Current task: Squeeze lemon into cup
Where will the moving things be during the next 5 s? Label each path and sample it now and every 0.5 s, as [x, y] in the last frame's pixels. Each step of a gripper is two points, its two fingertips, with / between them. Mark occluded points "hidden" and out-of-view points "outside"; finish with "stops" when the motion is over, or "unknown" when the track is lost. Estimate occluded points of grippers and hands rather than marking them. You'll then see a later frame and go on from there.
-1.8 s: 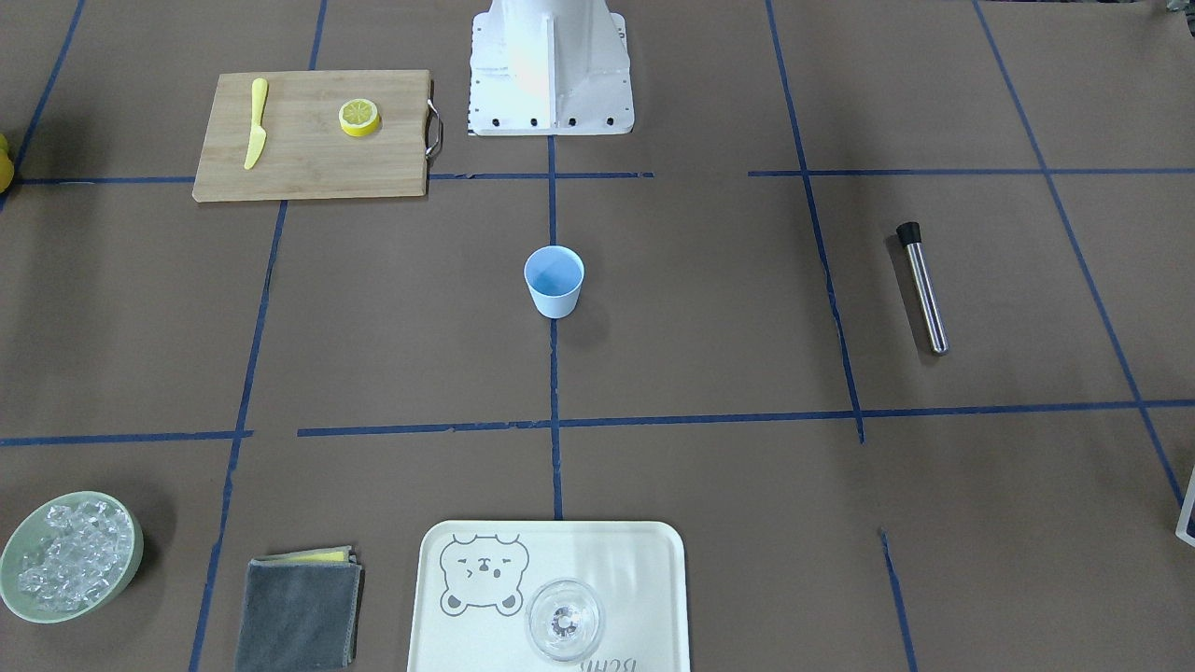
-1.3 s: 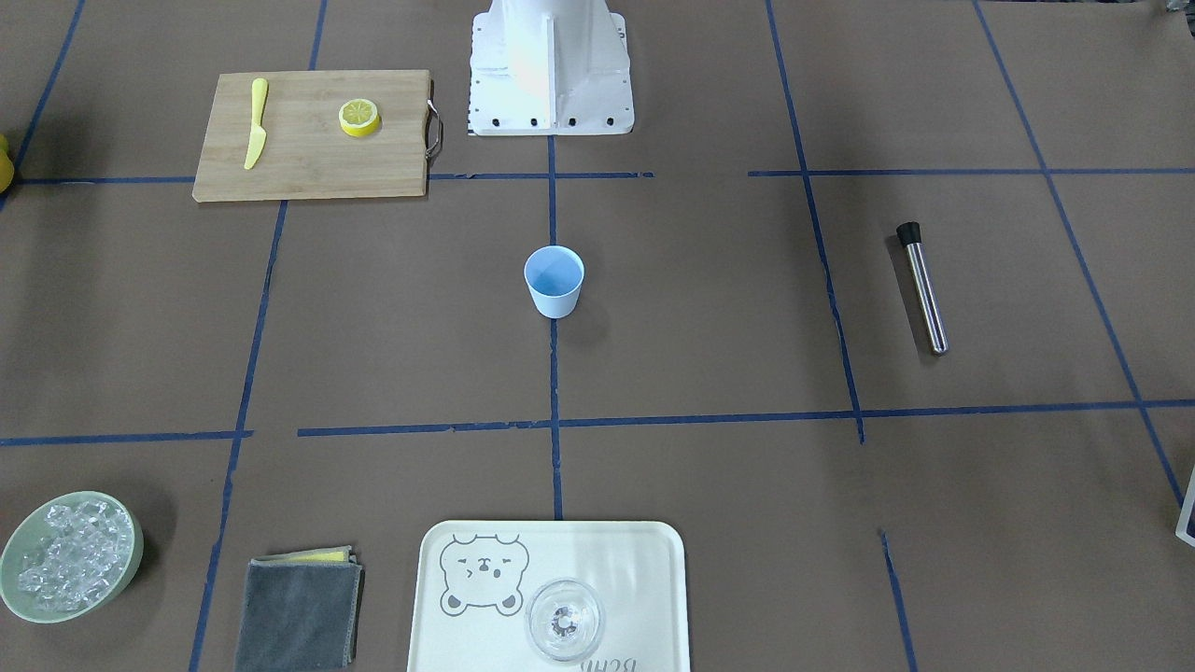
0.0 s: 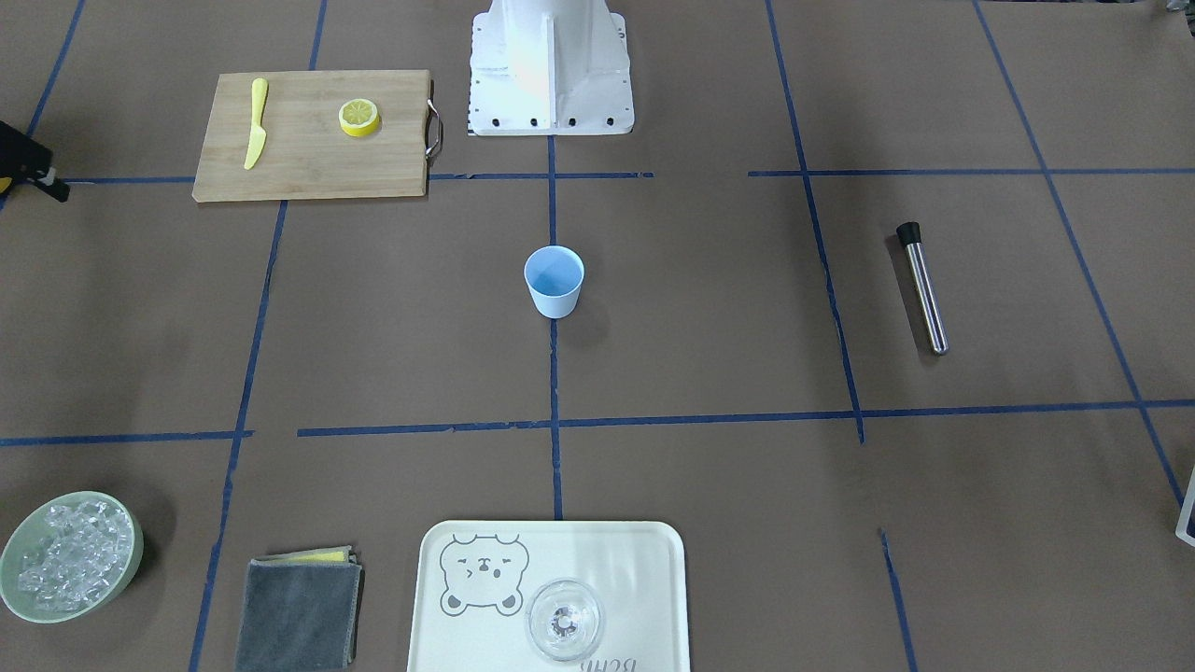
robot's right gripper: [69, 187]/[3, 203] [228, 172]/[168, 184] [328, 132]/[271, 141] [369, 98]/[313, 102] [389, 108]/[335, 112] [388, 111]/[337, 113] [384, 113]/[340, 115] [379, 115]/[347, 116] [370, 110]/[340, 111] [370, 103]/[340, 105] [403, 126]/[372, 126]

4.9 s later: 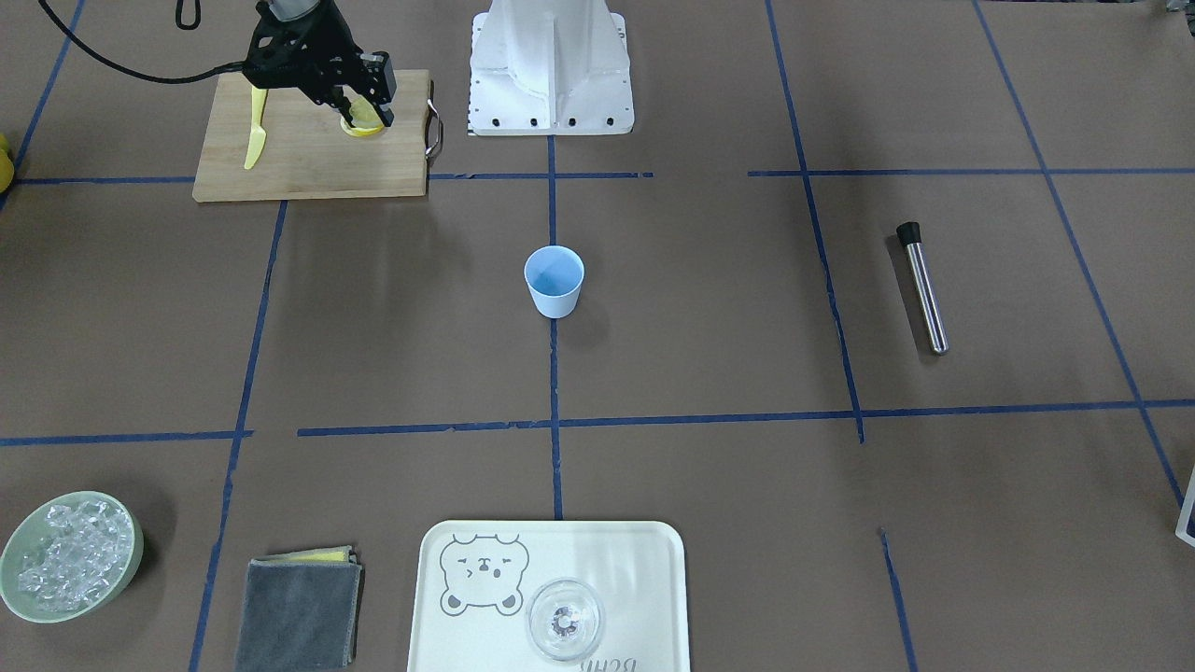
yellow lemon slice: [364, 114] [447, 164] [531, 214] [552, 242] [553, 262] [553, 281] stops
robot's left gripper: outside outside outside outside outside outside outside outside [1131, 278]/[1069, 260] [1030, 263]/[974, 251] [985, 289]/[928, 284]
robot's right gripper: [390, 119]/[359, 119] [482, 170]/[448, 167] [561, 227]/[525, 222] [574, 254]/[538, 247] [569, 267]/[532, 258] [568, 269]/[526, 260] [569, 262]/[516, 251] [442, 246]/[384, 242] [263, 247]/[198, 250] [174, 238]/[109, 245] [137, 232]/[70, 241]

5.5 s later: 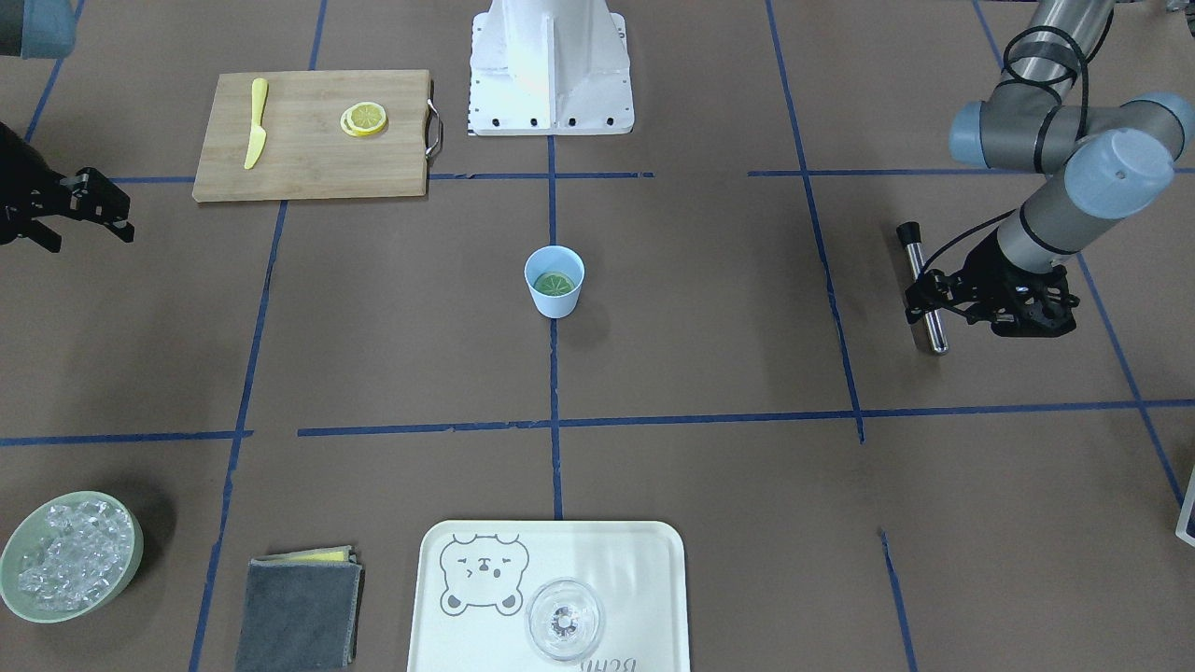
steel muddler with black tip: [922, 287] [922, 287] [922, 287] [921, 286] [914, 281] [862, 273] [766, 262] [678, 252] [612, 245] [580, 247] [572, 253]
robot's left gripper: [964, 319]/[908, 317] [959, 326]/[911, 326] [948, 326]/[917, 326] [943, 328]/[914, 328] [935, 328]/[917, 327] [897, 315]/[878, 310] [798, 310]/[776, 300] [665, 282]/[642, 272] [597, 261]/[574, 249] [573, 248]/[552, 233] [563, 244]/[542, 229]

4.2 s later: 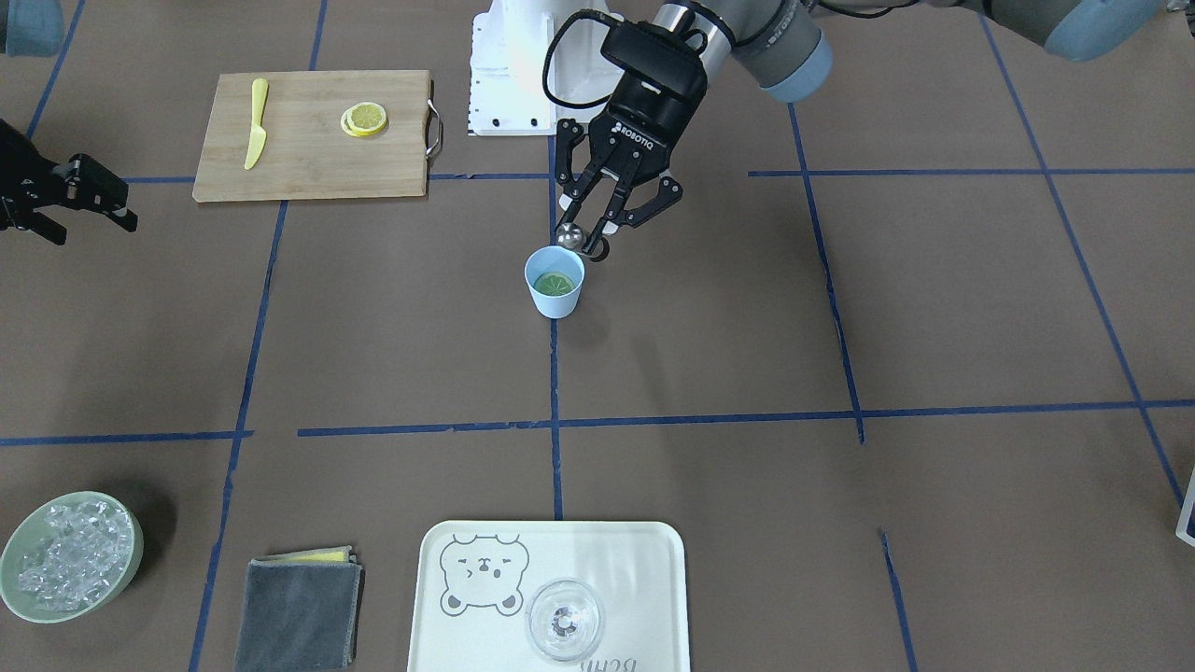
steel muddler with black tip: [584, 243] [577, 249] [569, 256] [561, 263] [557, 265] [553, 267] [546, 262] [535, 245] [548, 238] [594, 243] [696, 253]
robot's left gripper: [579, 253]/[556, 239] [570, 250]/[549, 235] [563, 246]/[542, 232] [563, 260]/[541, 248] [552, 259]/[531, 247] [549, 269]/[529, 258] [549, 270]/[529, 259] [539, 260]/[519, 249] [511, 217]/[490, 204] [573, 258]/[551, 245] [739, 277]/[717, 271]

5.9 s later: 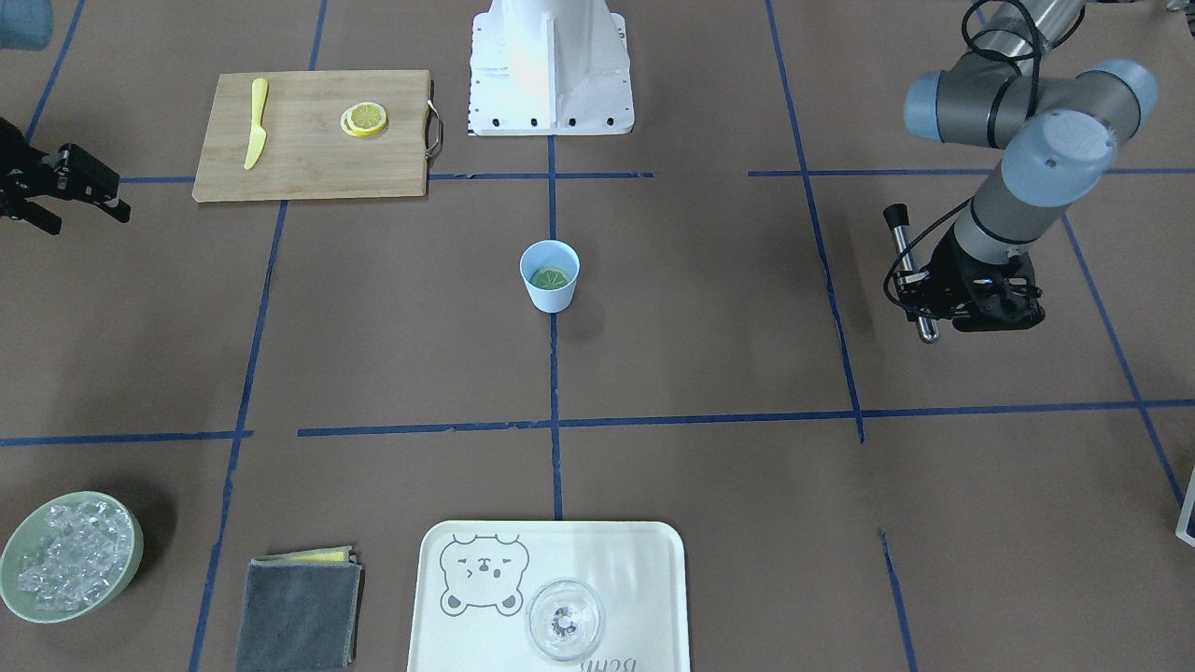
robot's left gripper: [928, 316]/[908, 317] [939, 321]/[919, 322] [940, 325]/[921, 326] [943, 324]/[924, 324] [943, 322]/[924, 323] [943, 323]/[924, 324] [957, 322]/[912, 323] [1042, 325]/[988, 324] outside/[1168, 269] outside outside
robot's right gripper: [128, 207]/[65, 218] [128, 208]/[65, 218] [129, 207]/[65, 218] [129, 207]/[65, 218] [129, 206]/[65, 218] [129, 206]/[66, 217] [130, 206]/[66, 217] [117, 205]/[53, 216] [45, 215]/outside outside outside

